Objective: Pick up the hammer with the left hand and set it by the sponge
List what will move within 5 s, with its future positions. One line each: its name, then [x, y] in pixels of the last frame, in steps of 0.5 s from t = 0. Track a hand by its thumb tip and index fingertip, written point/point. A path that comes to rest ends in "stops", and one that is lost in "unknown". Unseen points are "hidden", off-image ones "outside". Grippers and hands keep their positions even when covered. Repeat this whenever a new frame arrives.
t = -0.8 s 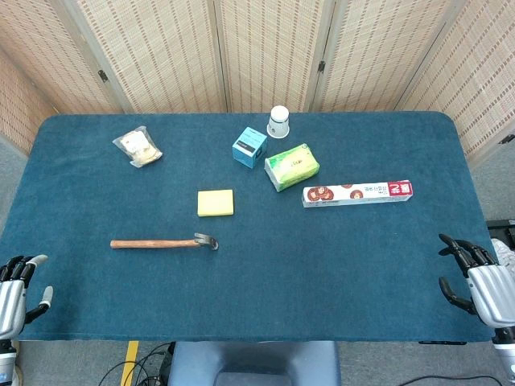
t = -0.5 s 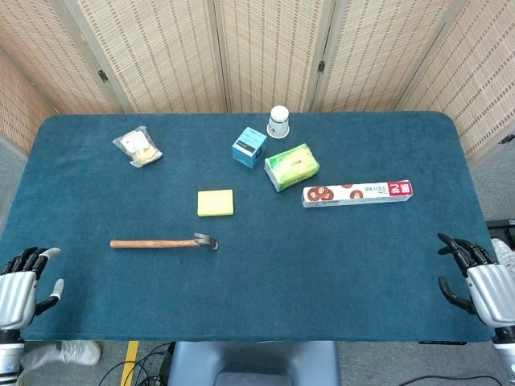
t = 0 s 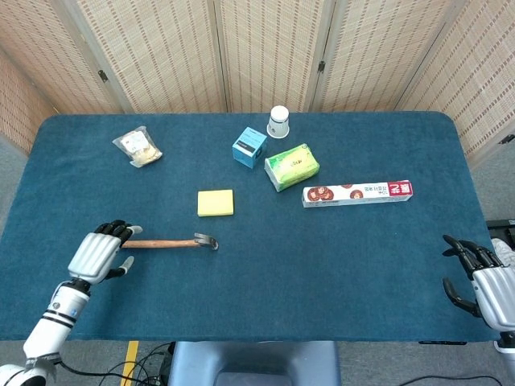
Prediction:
claw hammer with wooden handle: [166, 243] [166, 243] [166, 243] [166, 243] [166, 243] [166, 243] [165, 243] [170, 231] [178, 220] [179, 209] [168, 203]
left robot hand: [131, 258]/[141, 229] [166, 256]/[177, 228] [173, 254]/[182, 232] [174, 253]/[181, 235] [175, 252]/[182, 236] [176, 250]/[182, 236] [178, 246]/[183, 235] [184, 236]/[189, 222] [193, 226]/[197, 213] [194, 214]/[197, 202] [185, 207]/[188, 196]
right robot hand: [445, 279]/[443, 236] [449, 279]/[448, 236] [451, 280]/[451, 236] [451, 279]/[450, 236] [452, 279]/[452, 236] [453, 280]/[453, 236] [455, 281]/[456, 237] [455, 283]/[457, 239] [457, 284]/[459, 240] [460, 283]/[461, 240] [461, 283]/[463, 240]

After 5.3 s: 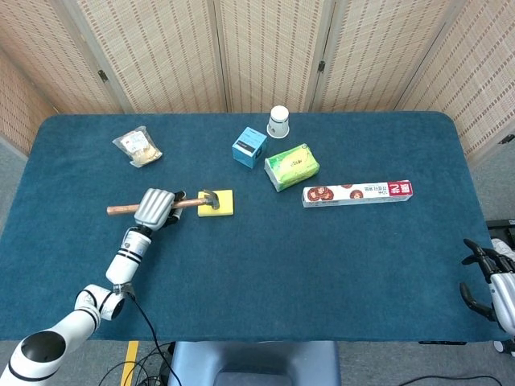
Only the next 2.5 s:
claw hammer with wooden handle: [165, 205] [157, 197] [159, 206] [158, 214] [158, 229] [162, 228]
left robot hand: [181, 208]/[184, 198] [172, 199]/[175, 187] [174, 208]/[178, 198] [172, 218]/[177, 207] [166, 240]/[171, 216] [157, 249]/[163, 207]

